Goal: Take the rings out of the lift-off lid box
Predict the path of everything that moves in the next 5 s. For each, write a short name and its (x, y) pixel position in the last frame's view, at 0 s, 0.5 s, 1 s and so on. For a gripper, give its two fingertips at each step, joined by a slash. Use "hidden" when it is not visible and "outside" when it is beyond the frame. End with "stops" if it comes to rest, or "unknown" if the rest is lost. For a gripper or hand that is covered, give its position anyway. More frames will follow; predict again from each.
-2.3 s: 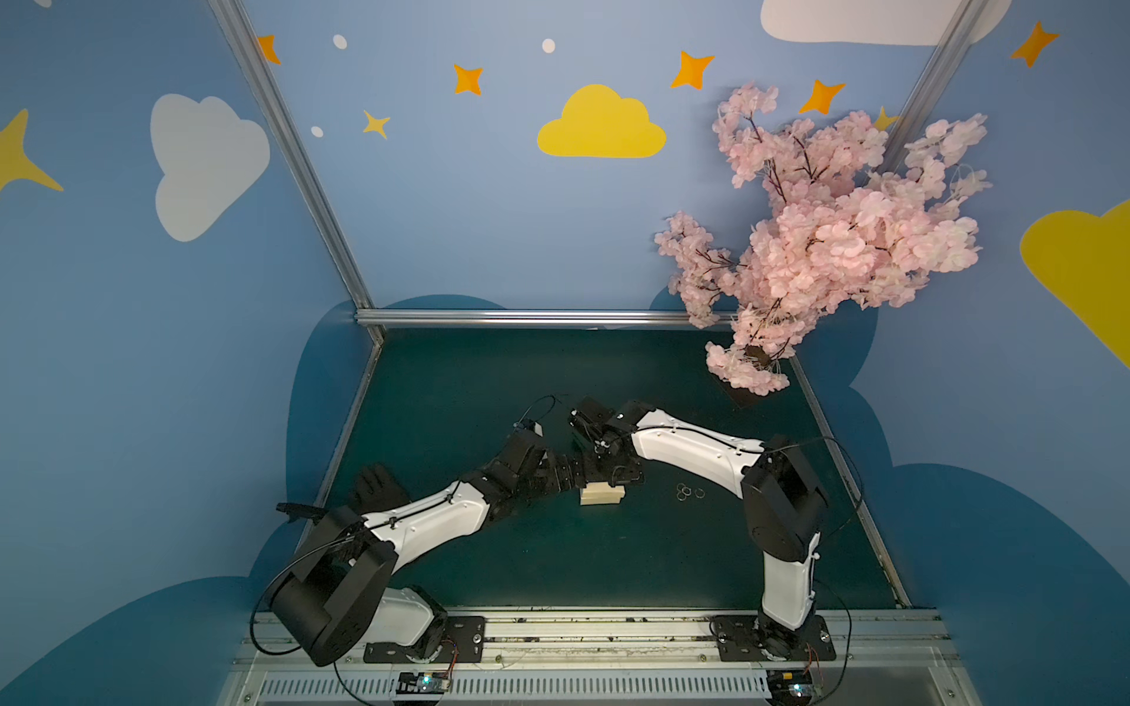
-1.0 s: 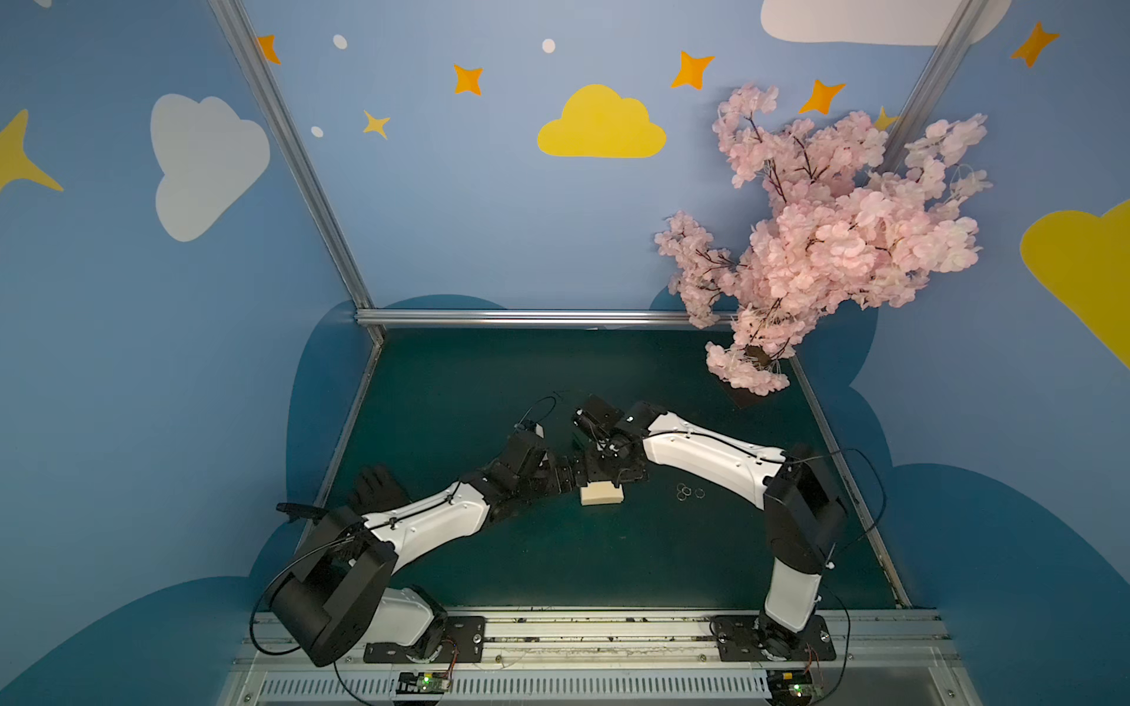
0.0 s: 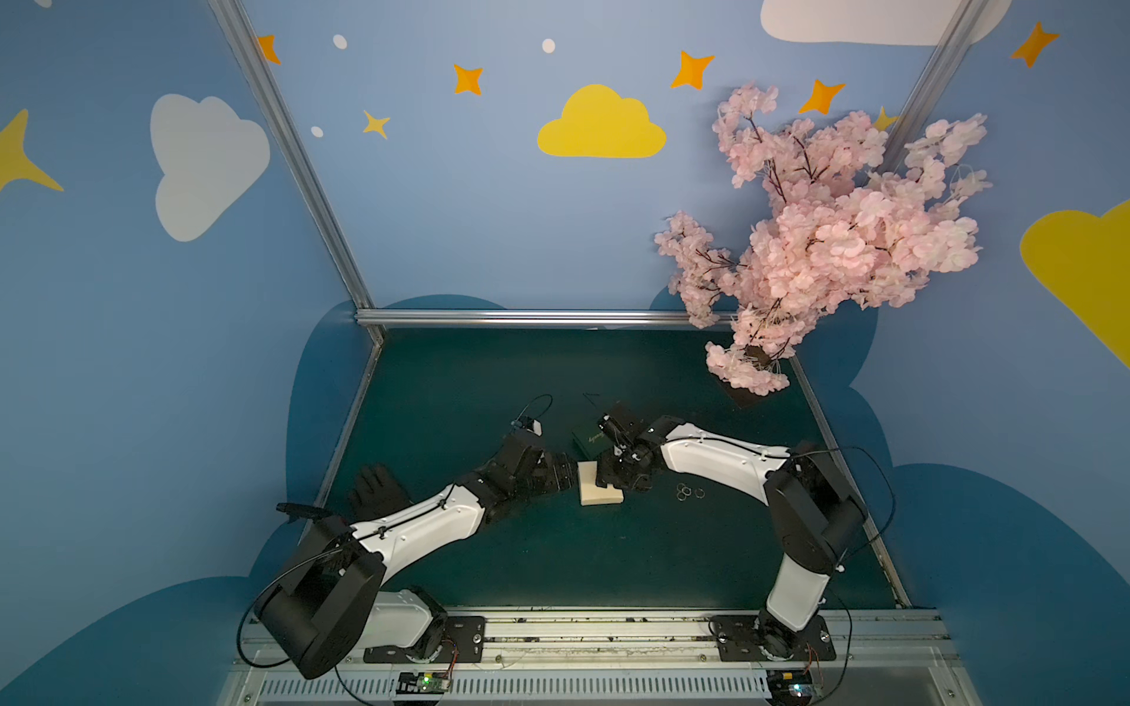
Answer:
cream box base with black lining: (600, 484) (570, 484) (554, 482) (554, 482) (554, 482) (554, 482) (554, 482) (554, 482) (554, 482) (554, 482) hidden
cream box lid: (600, 482) (570, 482) (554, 480) stops
dark green box lid: (595, 441) (595, 441) hidden (595, 441) (595, 441) (595, 441) (595, 441) (597, 441) (597, 441) (603, 444) (623, 476)
dark green box base with black lining: (595, 445) hidden hidden (595, 445) (595, 445) (595, 445) (595, 445) (597, 445) (597, 445) (603, 448) (623, 480)
right gripper: (599, 462)/(600, 485) (577, 462)/(579, 485) (567, 457)/(570, 480) (584, 427)/(591, 452) (589, 424)/(599, 448) (584, 424)/(595, 448) (574, 420)/(584, 445) (569, 425)/(581, 450) (569, 425)/(581, 450) (576, 425)/(587, 451) (601, 452)/(606, 478)

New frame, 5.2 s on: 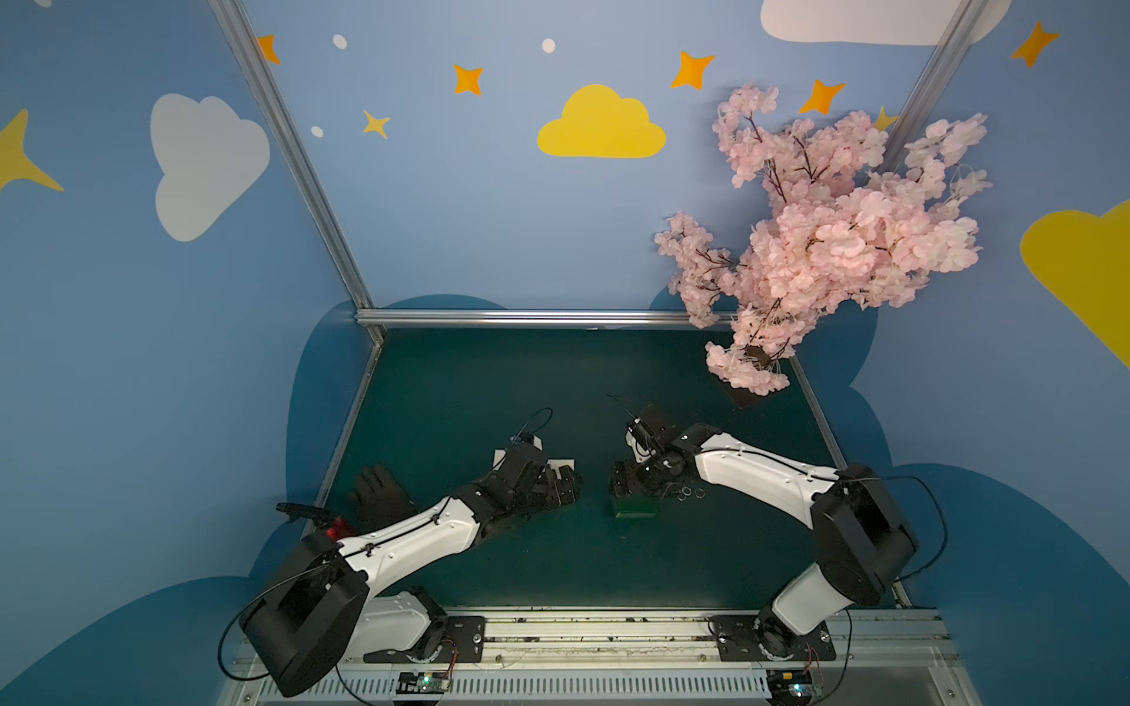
dark green box lid: (634, 496) (631, 499) (629, 501) (629, 503) (630, 505) (632, 504) (634, 503) (636, 501) (634, 492) (629, 481) (624, 469)
left gripper: (579, 478)/(576, 499) (591, 485)/(588, 505) (602, 492)/(600, 510) (606, 492)/(602, 510) (607, 492)/(604, 512) (609, 491)/(606, 511) (611, 489)/(607, 510) (593, 498)/(588, 518) (583, 499)/(578, 519) (578, 495)/(573, 516) (572, 491)/(569, 513)
right gripper: (614, 469)/(616, 496) (614, 469)/(614, 495) (613, 469)/(613, 494) (614, 473)/(611, 496) (618, 473)/(613, 496) (621, 469)/(615, 493) (625, 466)/(618, 491) (626, 465)/(619, 489) (628, 465)/(624, 490) (631, 467)/(632, 491) (633, 469)/(640, 492)

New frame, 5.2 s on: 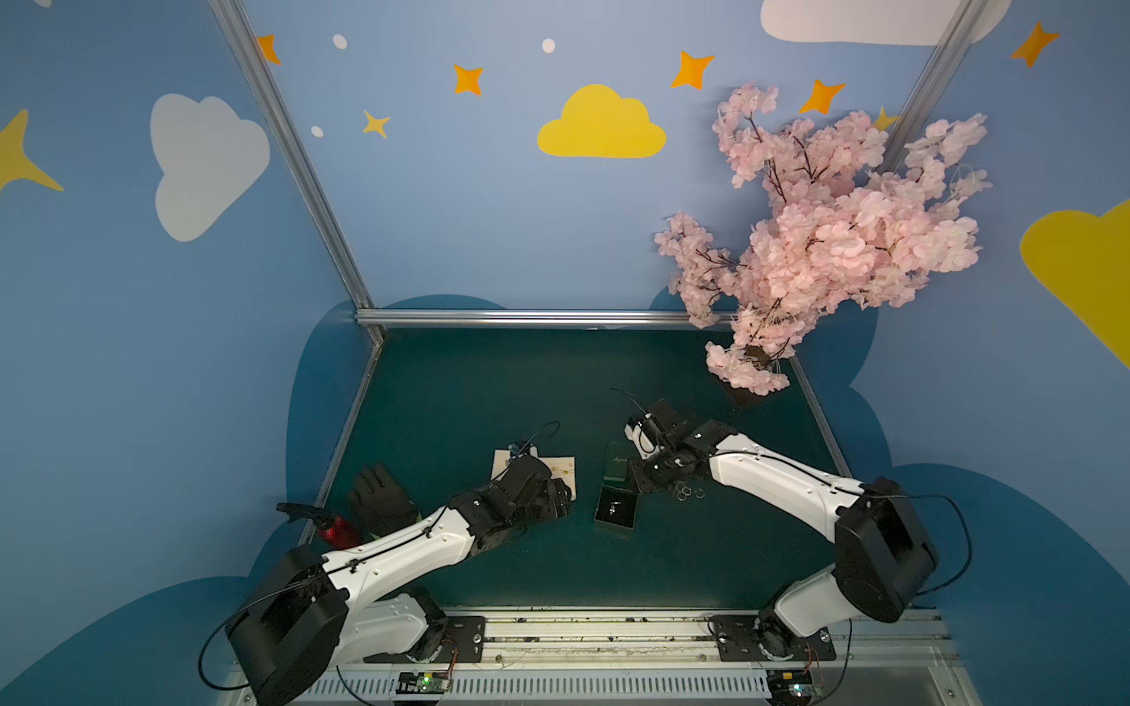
left gripper: (570, 489)/(567, 512) (572, 489)/(568, 512) (573, 489)/(569, 512) (573, 489)/(570, 512) (571, 488)/(568, 512) (569, 487)/(566, 512) (569, 487)/(565, 512) (571, 489)/(568, 512) (579, 487)/(576, 510) (588, 489)/(586, 511) (596, 489)/(591, 512)
right gripper: (634, 469)/(643, 492) (626, 480)/(636, 498) (619, 490)/(629, 504) (613, 498)/(624, 509) (614, 501)/(624, 512) (614, 503)/(625, 514) (616, 500)/(626, 511) (615, 498)/(625, 509) (614, 502)/(625, 513) (612, 496)/(625, 512) (611, 493)/(626, 512)

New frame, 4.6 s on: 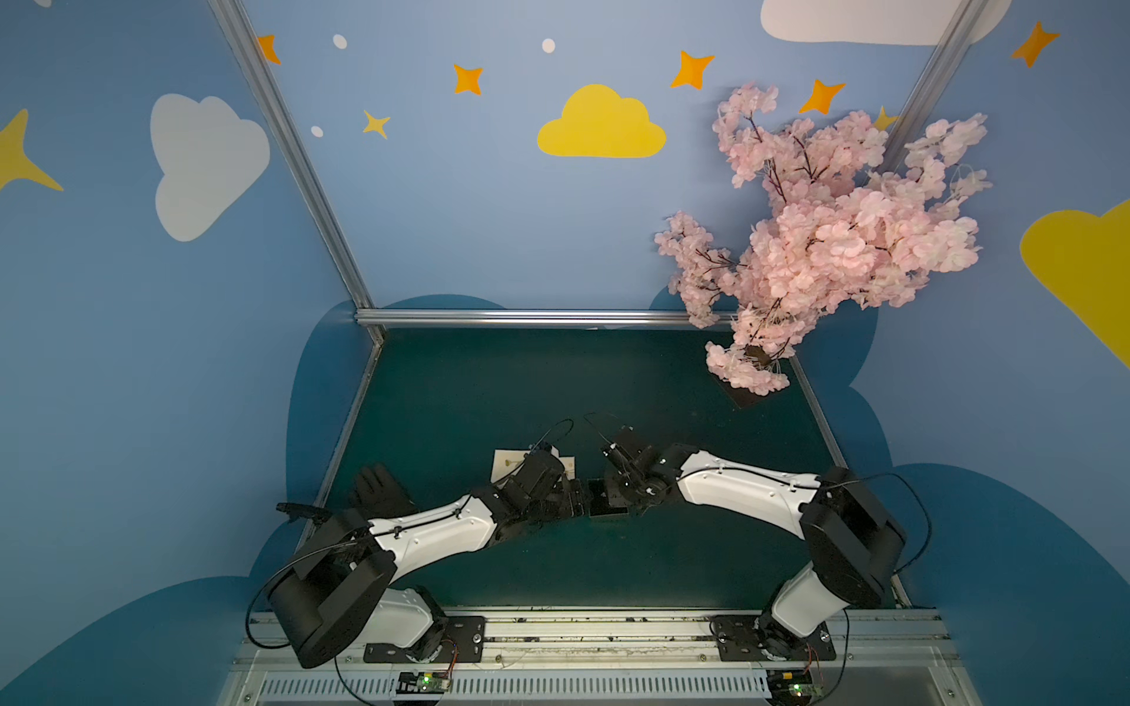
dark green box lid: (621, 464) (621, 464) (621, 464) (621, 464) (621, 462) (621, 460) (621, 456) (621, 450) (621, 448) stops
dark green box base with black lining: (609, 499) (606, 497) (609, 493) (613, 490) (616, 488) (618, 485) (618, 484) stops
left gripper: (590, 489)/(588, 512) (597, 489)/(592, 512) (604, 487)/(599, 511) (610, 485)/(604, 510) (613, 483)/(607, 507) (616, 481)/(609, 505) (615, 479)/(609, 503) (609, 477)/(604, 503) (614, 475)/(609, 499) (627, 468)/(623, 492) (629, 466)/(625, 491)
right gripper: (611, 494)/(625, 512) (611, 493)/(627, 512) (613, 490)/(628, 508) (615, 486)/(629, 504) (615, 483)/(629, 499) (616, 479)/(629, 495) (620, 476)/(630, 494) (629, 475)/(632, 499) (629, 473)/(632, 498) (632, 468)/(637, 491) (634, 464)/(637, 489)

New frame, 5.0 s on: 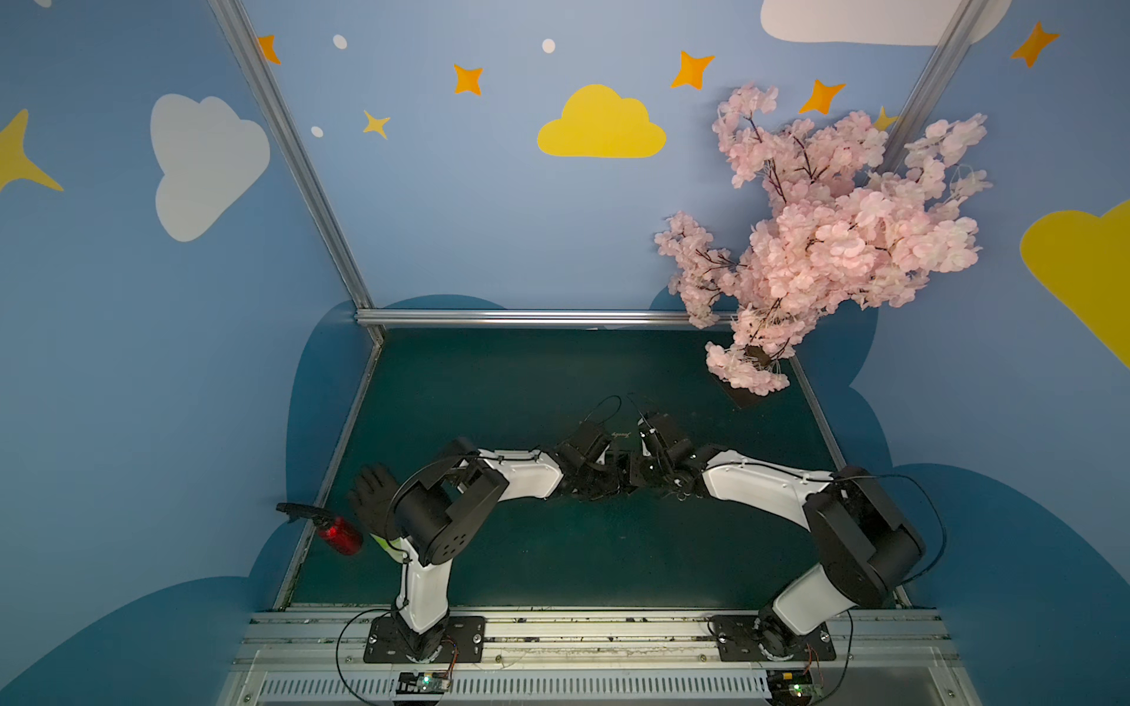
left gripper: (629, 466)/(625, 491) (629, 466)/(623, 491) (630, 465)/(624, 490) (630, 464)/(625, 489) (611, 473)/(604, 499) (595, 464)/(590, 489) (600, 468)/(593, 491) (606, 471)/(597, 494) stops

